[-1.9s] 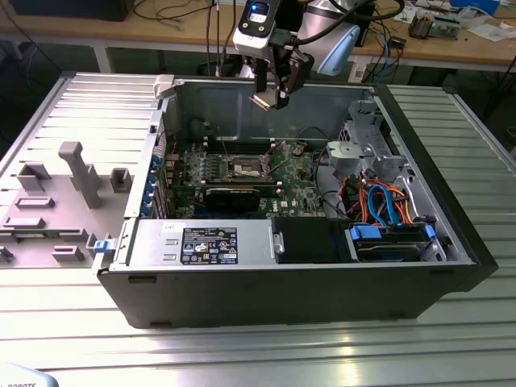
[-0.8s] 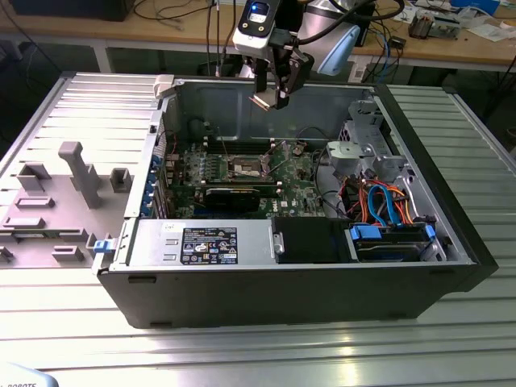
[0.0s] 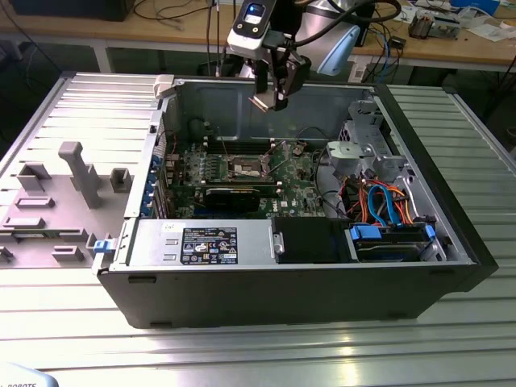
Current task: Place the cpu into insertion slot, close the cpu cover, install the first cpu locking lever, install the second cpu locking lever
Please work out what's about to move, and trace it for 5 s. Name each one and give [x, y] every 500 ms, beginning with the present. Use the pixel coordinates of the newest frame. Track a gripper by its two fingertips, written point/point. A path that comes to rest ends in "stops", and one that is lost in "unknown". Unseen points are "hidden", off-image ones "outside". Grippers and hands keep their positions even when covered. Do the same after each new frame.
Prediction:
silver CPU chip: [266, 99] [265, 100] [265, 101] [264, 102] [264, 102] [264, 104] [264, 106] [264, 108] stops
gripper: [278, 109]/[262, 96] [277, 110]/[262, 97] [277, 111]/[262, 97] [277, 111]/[263, 97] [273, 114]/[260, 99] [272, 117]/[262, 101] [271, 118]/[262, 103] stops

